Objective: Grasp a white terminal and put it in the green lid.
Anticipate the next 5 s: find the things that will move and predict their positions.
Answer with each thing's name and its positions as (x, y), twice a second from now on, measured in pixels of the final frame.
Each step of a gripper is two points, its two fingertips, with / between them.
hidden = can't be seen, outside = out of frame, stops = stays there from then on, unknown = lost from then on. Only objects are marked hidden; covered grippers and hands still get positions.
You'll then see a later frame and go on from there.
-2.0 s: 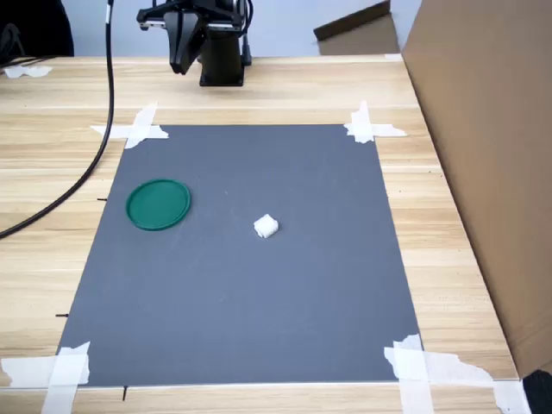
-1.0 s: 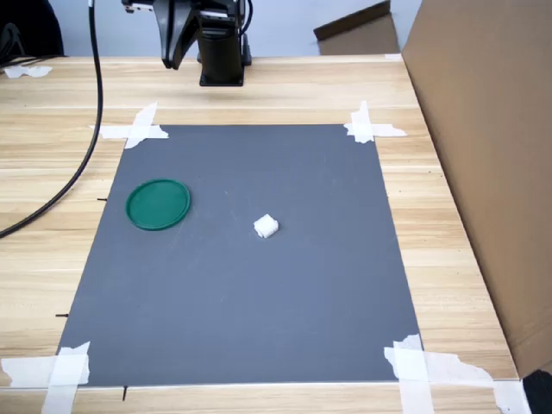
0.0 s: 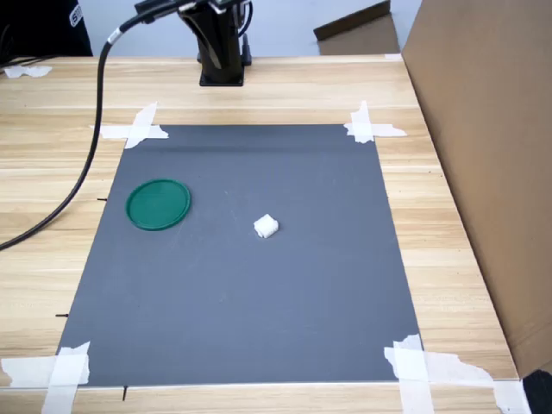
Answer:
gripper: (222, 65)/(222, 65) (195, 99)/(195, 99) (226, 131)/(226, 131) (270, 135)/(270, 135) (286, 158)/(286, 158) (271, 176)/(260, 190) (274, 175)/(253, 207) (288, 177)/(271, 208) (278, 188)/(259, 218) (268, 196)/(252, 226) (273, 204)/(258, 234)

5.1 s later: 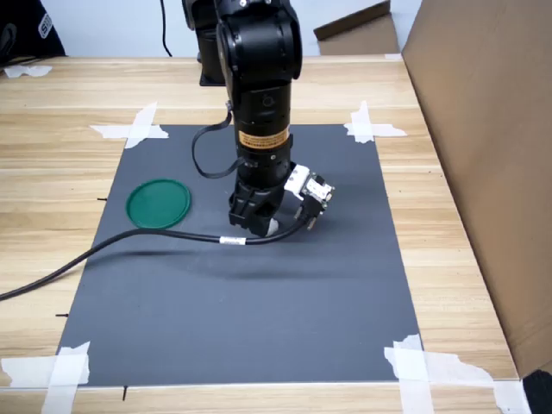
white terminal block: (267, 226) (267, 226) (267, 225) (268, 224) (237, 192) (175, 168) (140, 168) (151, 184) (160, 193) stops
gripper: (273, 205)/(258, 235) (274, 210)/(259, 240) (274, 214)/(260, 242) (272, 216)/(261, 237) (256, 182)/(240, 201) (183, 164)/(158, 181) (151, 155)/(129, 170) (161, 183)/(140, 199) (174, 183)/(149, 204) (182, 167)/(150, 182) (118, 42)/(117, 42)

